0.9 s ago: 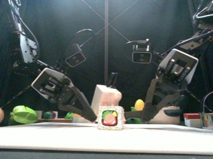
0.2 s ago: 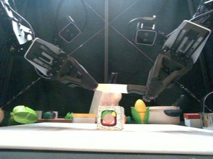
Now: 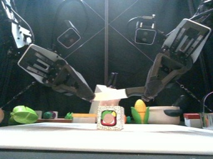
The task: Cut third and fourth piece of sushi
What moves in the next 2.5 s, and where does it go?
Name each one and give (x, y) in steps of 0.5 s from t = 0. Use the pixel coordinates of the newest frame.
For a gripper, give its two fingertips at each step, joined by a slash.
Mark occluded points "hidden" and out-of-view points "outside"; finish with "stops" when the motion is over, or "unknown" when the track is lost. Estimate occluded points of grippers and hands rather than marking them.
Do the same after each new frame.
toy knife with dark handle: (121, 93) (120, 98) (120, 98) (120, 107) (121, 120) (121, 120)
robot's left gripper: (102, 83)/(98, 80) (100, 98)/(96, 97) (101, 94)/(98, 92) (100, 100)/(97, 99) (100, 114)/(96, 114) (98, 120)/(95, 120)
robot's right gripper: (139, 90)/(138, 93) (138, 95)/(137, 98) (138, 95)/(137, 98) (139, 100)/(138, 103) (141, 120)/(140, 122) (144, 124)/(143, 126)

